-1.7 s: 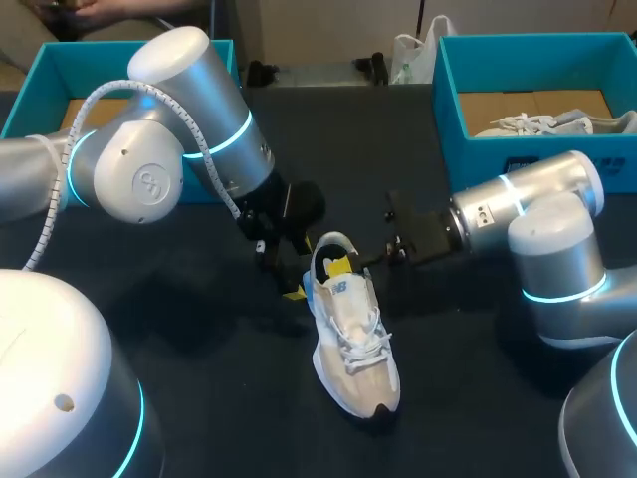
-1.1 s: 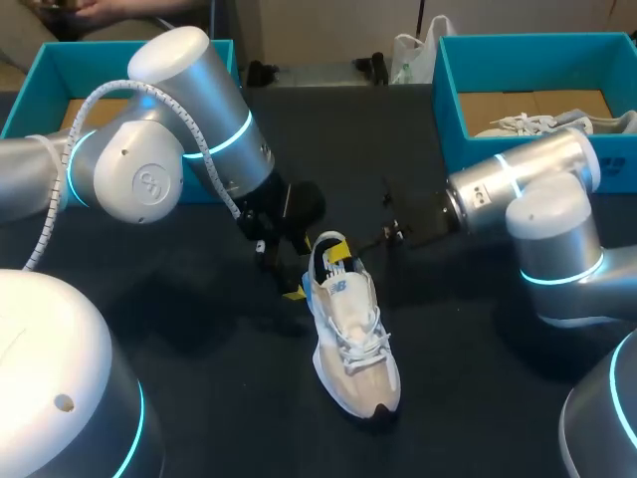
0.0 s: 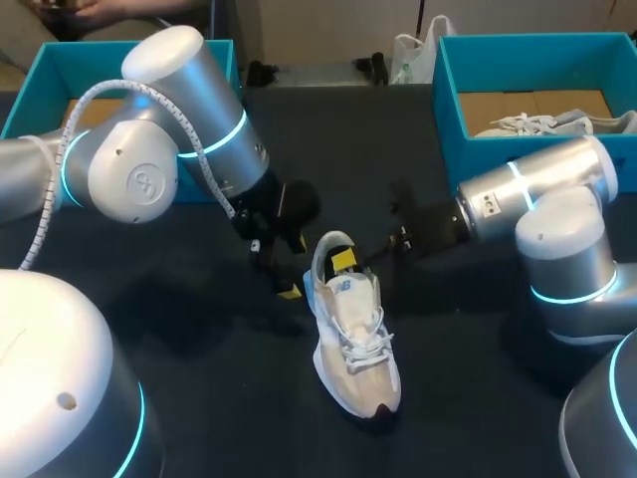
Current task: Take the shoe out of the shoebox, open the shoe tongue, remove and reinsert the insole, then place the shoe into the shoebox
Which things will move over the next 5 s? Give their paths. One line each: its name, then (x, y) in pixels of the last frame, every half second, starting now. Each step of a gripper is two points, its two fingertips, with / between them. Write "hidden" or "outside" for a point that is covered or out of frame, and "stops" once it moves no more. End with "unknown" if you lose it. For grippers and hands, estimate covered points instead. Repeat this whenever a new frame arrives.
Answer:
robot's left gripper: (300, 256)/(295, 295) (290, 251)/(286, 290) (278, 247)/(275, 286) (257, 231)/(258, 270) (211, 195)/(202, 232) (155, 147)/(127, 180) stops
robot's right gripper: (335, 266)/(339, 267) (342, 261)/(348, 262) (358, 250)/(365, 252) (383, 221)/(393, 223) (383, 192)/(392, 193) (351, 191)/(351, 191) (342, 193)/(342, 193) (335, 232)/(335, 232) (335, 234)/(335, 234) (339, 253)/(339, 253) (343, 269)/(343, 269)

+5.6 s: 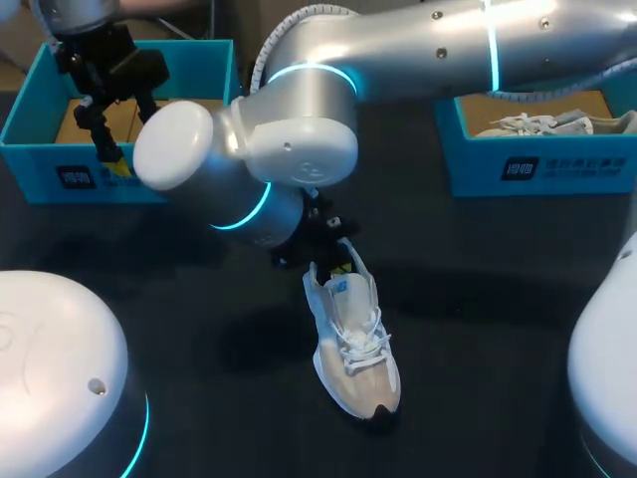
robot's right gripper: (348, 269)/(348, 269) (349, 281)/(349, 281) (354, 274)/(354, 274) (353, 286)/(353, 286) (355, 285)/(355, 285) (362, 289)/(362, 289) (361, 286)/(361, 286) (365, 289)/(365, 289) (369, 300)/(369, 300) (366, 301)/(366, 301) (380, 295)/(380, 295)

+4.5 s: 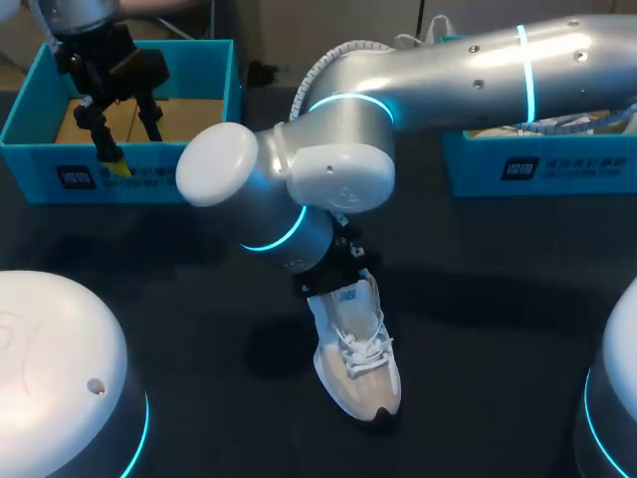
robot's right gripper: (366, 301)/(366, 301) (380, 295)/(380, 295) (377, 296)/(377, 296) (372, 306)/(372, 306) (361, 305)/(361, 305) (364, 302)/(364, 302) (374, 294)/(374, 294) (357, 303)/(357, 303) (356, 287)/(356, 287) (356, 277)/(356, 277) (350, 285)/(350, 285)

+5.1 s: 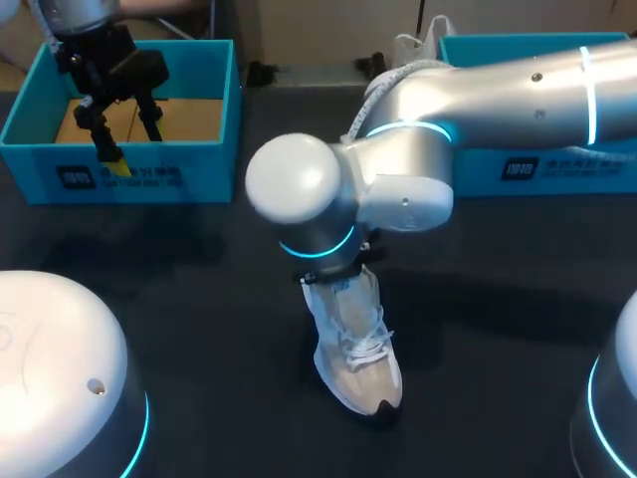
robot's right gripper: (348, 286)/(348, 286) (347, 288)/(347, 288) (340, 264)/(340, 264) (333, 267)/(333, 267) (335, 276)/(335, 276) (342, 298)/(344, 298) (340, 318)/(359, 313) (340, 309)/(366, 300) (337, 296)/(359, 287) (339, 291)/(359, 283) (340, 290)/(358, 281)

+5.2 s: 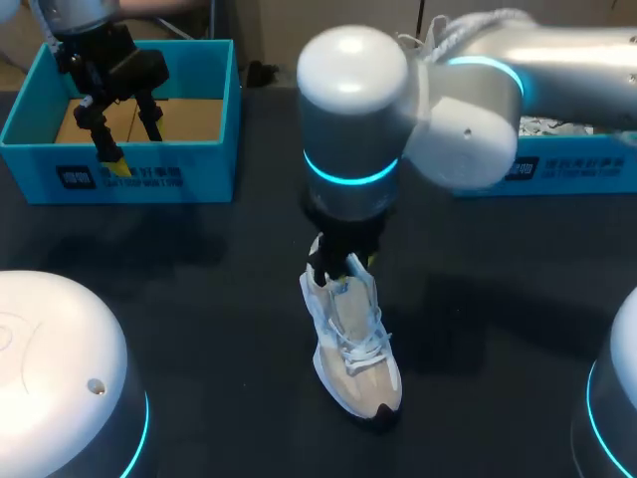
white and beige sneaker: (351, 331) (351, 331) (351, 331) (351, 331) (351, 331) (351, 330) (351, 328) (354, 306) (387, 231) (416, 183) (443, 154)
black insole with white logo: (342, 303) (342, 303) (342, 303) (342, 303) (342, 303) (342, 303) (342, 300) (345, 278) (378, 202) hidden hidden
robot's right gripper: (342, 280)/(361, 266) (331, 282)/(354, 236) (335, 261)/(331, 210) (332, 255)/(320, 209) (335, 264)/(320, 221) (331, 272)/(318, 231) (329, 261)/(324, 244) (329, 244)/(327, 237) (368, 171)/(366, 164) (399, 106)/(397, 98) (411, 103)/(409, 96)

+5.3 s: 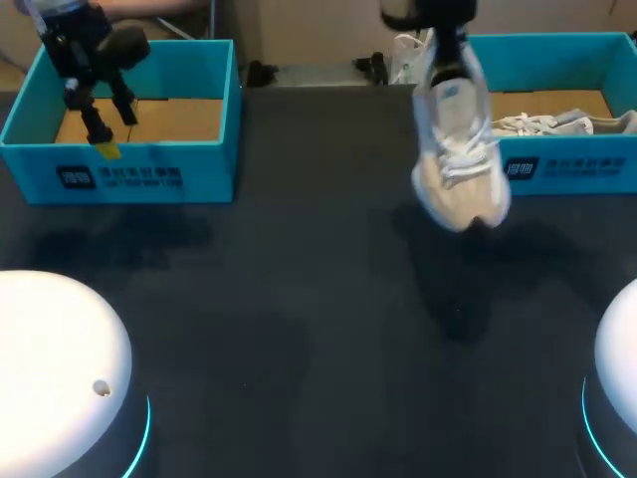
white and beige sneaker: (459, 136) (509, 91) (547, 53) (568, 37) (588, 22) (594, 12) (591, 3) (567, 1) (560, 2) (559, 9) (559, 17)
robot's left gripper: (130, 127)/(116, 156) (59, 103)/(68, 125) (18, 105)/(53, 122) (5, 109)/(60, 116) outside/(51, 110) stops
robot's right gripper: (449, 64)/(448, 56) (504, 29)/(503, 21) outside outside outside outside outside outside outside outside outside

